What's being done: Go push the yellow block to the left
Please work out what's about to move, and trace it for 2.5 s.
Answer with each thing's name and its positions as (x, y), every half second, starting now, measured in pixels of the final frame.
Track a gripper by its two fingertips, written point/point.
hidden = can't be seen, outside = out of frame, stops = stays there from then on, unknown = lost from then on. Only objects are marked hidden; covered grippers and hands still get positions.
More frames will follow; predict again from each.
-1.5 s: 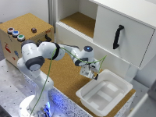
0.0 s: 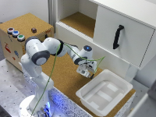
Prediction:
gripper: (86, 70)/(86, 70) (83, 68)/(83, 68) (80, 65)/(80, 65) (77, 62)/(77, 62) (76, 60)/(76, 60) (80, 60)/(72, 58)

